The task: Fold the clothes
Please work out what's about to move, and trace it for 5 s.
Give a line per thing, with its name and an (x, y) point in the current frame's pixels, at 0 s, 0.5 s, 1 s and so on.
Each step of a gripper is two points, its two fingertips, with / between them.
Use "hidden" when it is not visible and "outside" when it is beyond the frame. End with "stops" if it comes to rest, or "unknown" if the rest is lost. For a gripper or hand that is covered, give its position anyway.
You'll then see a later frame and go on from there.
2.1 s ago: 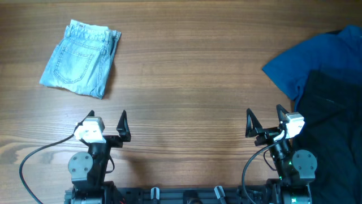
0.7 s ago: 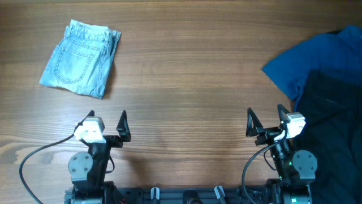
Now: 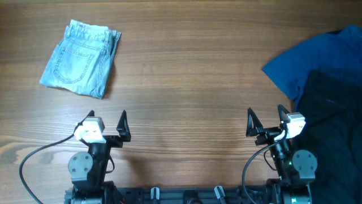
black shorts: (335, 142) (335, 142) (335, 142) (335, 142) (336, 139) (324, 125) (274, 111) (257, 115) (252, 116) (250, 115) (248, 113)
robot's left gripper: (94, 111)/(124, 111) (92, 107)/(120, 106) (90, 84)/(117, 72) (99, 91)/(124, 79) (99, 92)/(124, 79) (101, 89)/(126, 77) (89, 88)/(117, 77) (87, 88)/(116, 77) (88, 88)/(116, 77) (88, 90)/(116, 79) (89, 93)/(118, 83)
robot's right gripper: (250, 109)/(278, 105) (241, 111)/(266, 101) (244, 68)/(269, 70) (314, 66)/(324, 82) (314, 80)/(314, 80) (318, 42)/(319, 42) (171, 69)/(173, 69) (192, 58)/(210, 59) (235, 58)/(250, 66) (213, 44)/(213, 44) (177, 52)/(184, 54)

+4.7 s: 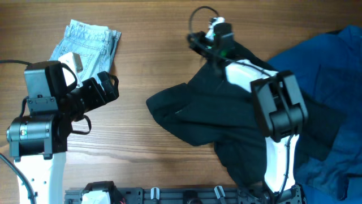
black shorts: (249, 113) (248, 113) (246, 112) (236, 111) (205, 108) (205, 108) (204, 107) (194, 103) (178, 96) (179, 97) (181, 97)
robot's left gripper: (88, 91)/(116, 79) (89, 93)/(118, 82) (90, 92)/(119, 82) (90, 93)/(119, 83) (90, 93)/(119, 83) (115, 81)/(120, 80) (165, 71)/(165, 71) (142, 62)/(142, 62) (129, 69)/(134, 67) (110, 67)/(128, 60) (104, 102)/(119, 96)
robot's right gripper: (186, 36)/(186, 36) (199, 35)/(211, 38) (219, 36)/(237, 41) (212, 45)/(213, 45) (127, 53)/(131, 53) (223, 34)/(233, 38) (227, 39)/(239, 43) (240, 45)/(260, 50) (238, 60)/(255, 65) (258, 80)/(258, 81) (251, 72)/(261, 76)

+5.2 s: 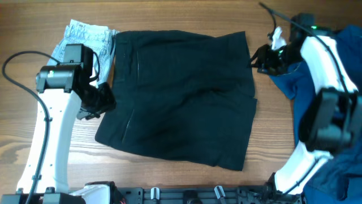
black shorts: (181, 97) (181, 97) (181, 97) (182, 97) (182, 98) (183, 98) (183, 90) (181, 85) (184, 83) (187, 79) (187, 80)
robot's left gripper: (101, 111)/(112, 107) (102, 143)/(123, 125) (112, 152)/(124, 137) (121, 143)/(121, 143) (121, 140)/(121, 140) (121, 140)/(122, 139) (124, 131)/(124, 131) (111, 108)/(111, 108) (113, 84)/(113, 84) (125, 48)/(128, 47) (108, 83)/(130, 74)
robot's right gripper: (249, 63)/(259, 68) (255, 82)/(272, 90) (243, 117)/(257, 125) (242, 126)/(257, 134) (229, 156)/(243, 164) (236, 167)/(239, 169) (241, 137)/(242, 137) (266, 104)/(266, 104) (262, 67)/(262, 67) (257, 37)/(261, 39) (258, 63)/(276, 73)

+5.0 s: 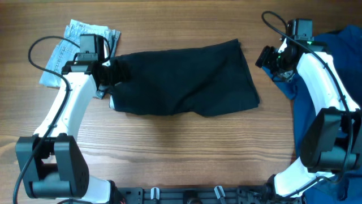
black shorts: (187, 80) (187, 80) (203, 83) (209, 85) (214, 86) (201, 90) (184, 94) (196, 94) (199, 95) (202, 97) (203, 98)
robot's left gripper: (108, 83)/(130, 74) (112, 99)/(133, 90) (111, 103)/(134, 93) (122, 91)/(144, 80) (151, 80)/(166, 74) (150, 95)/(150, 95) (133, 73)/(133, 73) (192, 82)/(214, 80) (161, 80)/(184, 73) (137, 88)/(155, 83) (158, 96)/(178, 87)
robot's right gripper: (258, 63)/(276, 73) (232, 72)/(249, 77) (254, 84)/(255, 84) (267, 87)/(269, 88) (267, 87)/(269, 88) (276, 83)/(281, 86) (284, 73)/(290, 77) (283, 74)/(289, 79) (254, 71)/(260, 73) (213, 110)/(215, 110) (218, 112)/(219, 112)

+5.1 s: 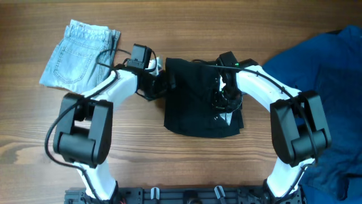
black shorts: (203, 98) (207, 100) (126, 41) (110, 50) (98, 58) (103, 60) (98, 59) stops
robot's left gripper: (165, 93)/(183, 85) (189, 94)/(189, 94) (119, 31)/(119, 31) (58, 70)/(72, 52) (71, 49)/(72, 49) (86, 78)/(95, 73) (77, 69)/(93, 62) (62, 93)/(99, 81) stops
robot's right gripper: (218, 112)/(219, 112) (222, 110)/(223, 110) (234, 80)/(240, 81) (234, 80)/(240, 81) (234, 81)/(240, 82) (231, 82)/(236, 83) (242, 66)/(266, 62) (246, 76)/(281, 68) (240, 69)/(272, 71) (241, 99)/(274, 87) (236, 114)/(265, 104)

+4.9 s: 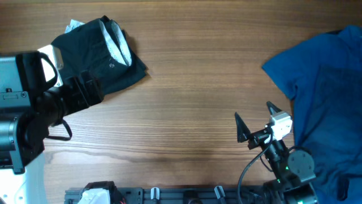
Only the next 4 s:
robot's left gripper: (62, 94)/(99, 82) (62, 94)/(99, 82) (62, 94)/(99, 82) (52, 80)/(91, 69) (71, 97)/(104, 91) (84, 108)/(112, 105) (88, 110)/(115, 106) stops

